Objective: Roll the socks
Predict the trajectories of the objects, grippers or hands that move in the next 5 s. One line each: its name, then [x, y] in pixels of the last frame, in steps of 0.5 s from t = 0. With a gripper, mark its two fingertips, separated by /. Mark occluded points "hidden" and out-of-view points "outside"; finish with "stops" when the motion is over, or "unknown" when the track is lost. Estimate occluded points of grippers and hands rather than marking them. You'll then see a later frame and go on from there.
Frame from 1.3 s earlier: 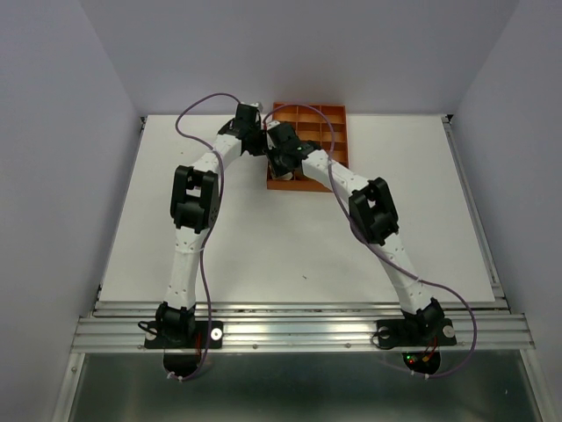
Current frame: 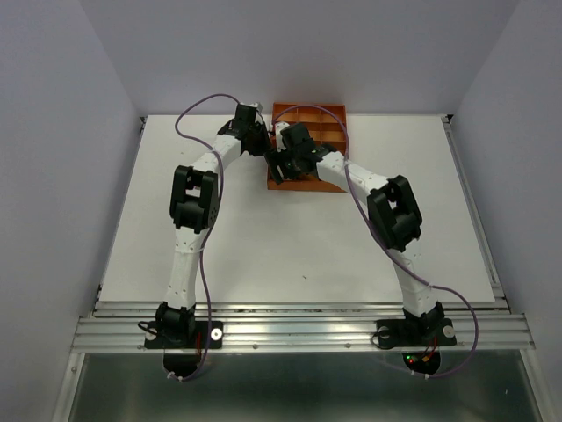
robot's left gripper: [271, 153]/[273, 152] [271, 153]/[273, 152] [271, 153]/[274, 152] [271, 153]/[273, 152] [271, 153]/[273, 152] [271, 153]/[273, 152] [271, 153]/[274, 152] [271, 153]/[273, 152] [267, 152]/[273, 150] [255, 124]/[276, 118] [211, 160]/[237, 148]
robot's right gripper: [273, 178]/[290, 169] [289, 163]/[291, 163] [288, 156]/[289, 156] [285, 158]/[285, 158] [285, 159]/[285, 159] [285, 165]/[285, 165] [281, 165]/[281, 165] [283, 165]/[288, 163] [283, 154]/[296, 150] [288, 144]/[317, 137] [349, 163]/[381, 169]

